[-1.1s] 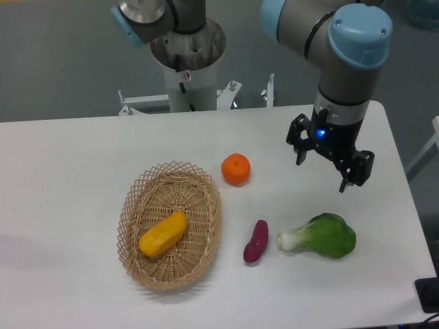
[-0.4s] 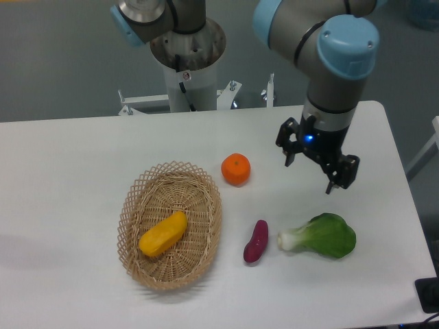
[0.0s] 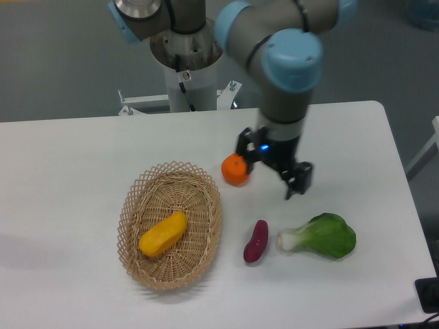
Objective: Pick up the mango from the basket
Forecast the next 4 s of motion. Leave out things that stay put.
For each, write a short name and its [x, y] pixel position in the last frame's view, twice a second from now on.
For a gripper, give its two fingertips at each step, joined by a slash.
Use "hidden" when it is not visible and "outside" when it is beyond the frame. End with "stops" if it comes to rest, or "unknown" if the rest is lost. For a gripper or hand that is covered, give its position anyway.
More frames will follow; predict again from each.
yellow mango: [163, 234] [163, 234] [163, 234] [163, 234] [163, 234] [163, 234] [167, 236] [205, 225] [273, 193]
gripper: [288, 194]/[251, 171] [213, 219]/[179, 199] [179, 236]/[151, 213] [173, 241]/[146, 218] [173, 246]/[146, 224] [168, 244]/[154, 232] [166, 246]/[152, 235] [204, 237]/[187, 225] [282, 201]/[265, 186]

